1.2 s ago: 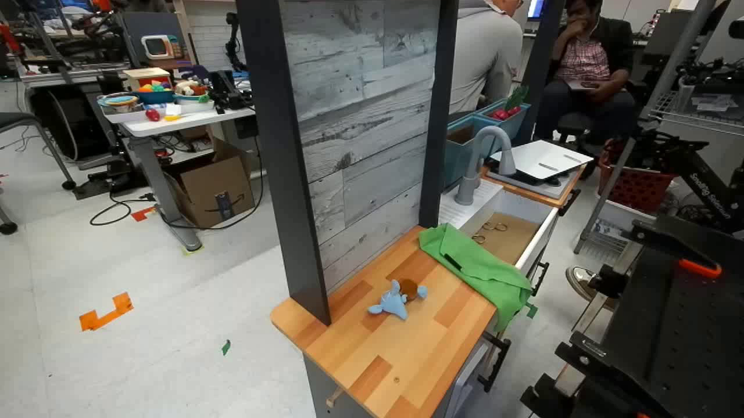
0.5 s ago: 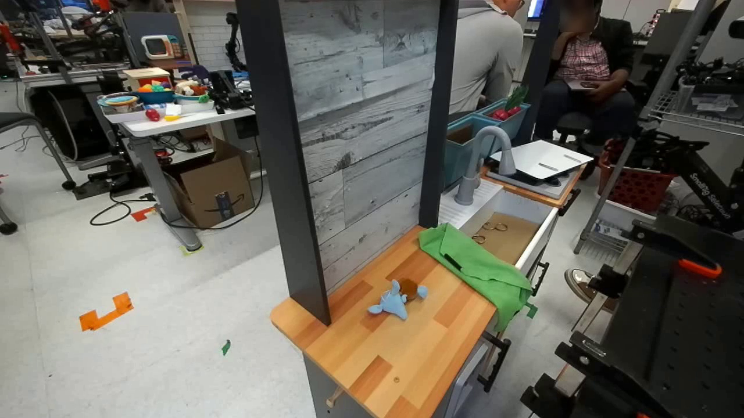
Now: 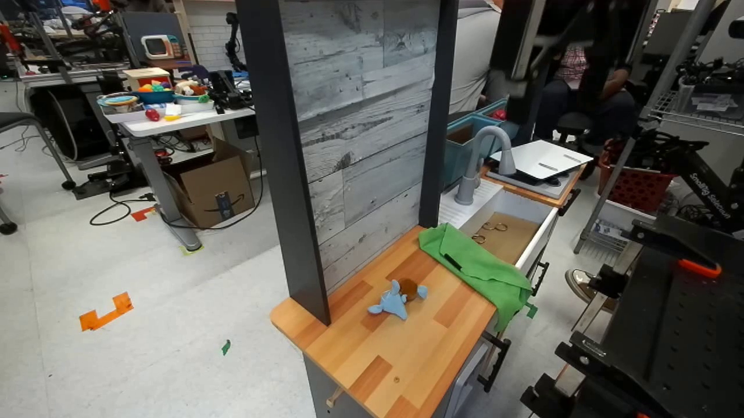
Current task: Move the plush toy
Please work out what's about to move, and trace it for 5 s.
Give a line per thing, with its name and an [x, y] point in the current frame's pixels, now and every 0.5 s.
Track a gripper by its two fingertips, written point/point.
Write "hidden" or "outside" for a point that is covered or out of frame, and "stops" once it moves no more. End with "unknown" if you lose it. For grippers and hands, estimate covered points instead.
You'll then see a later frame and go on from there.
blue and brown plush toy: [398, 298] [398, 298] [398, 298] [398, 298] [398, 298] [398, 298] [398, 298] [399, 298] [400, 298] [396, 302] [405, 321]
gripper: [580, 111]/[517, 125] [529, 211]/[476, 224] [525, 202]/[472, 215] [480, 216]/[429, 222] [431, 265]/[378, 263] [423, 284]/[373, 280] [423, 291]/[375, 291] [423, 294]/[386, 297] [410, 292]/[398, 293] [401, 295]/[394, 296] [403, 317]/[396, 320]

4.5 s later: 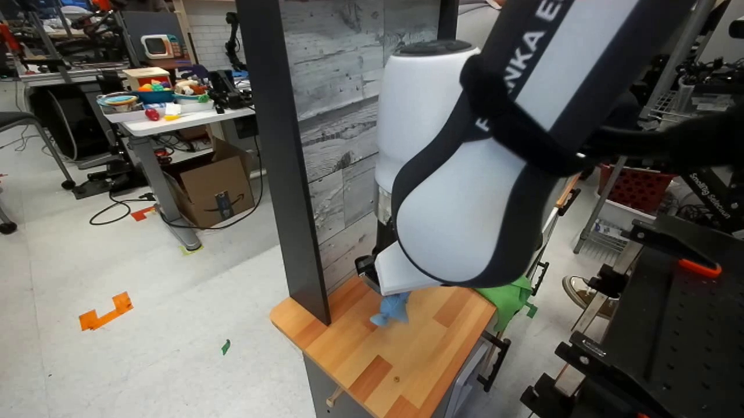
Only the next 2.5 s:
blue and brown plush toy: [395, 302] [406, 322] [417, 342] [423, 352] stops
gripper: [400, 296]/[394, 297] [404, 319]/[397, 321] [422, 335]/[415, 338] [427, 337]/[421, 340] [436, 325]/[408, 337] [443, 296]/[393, 315]

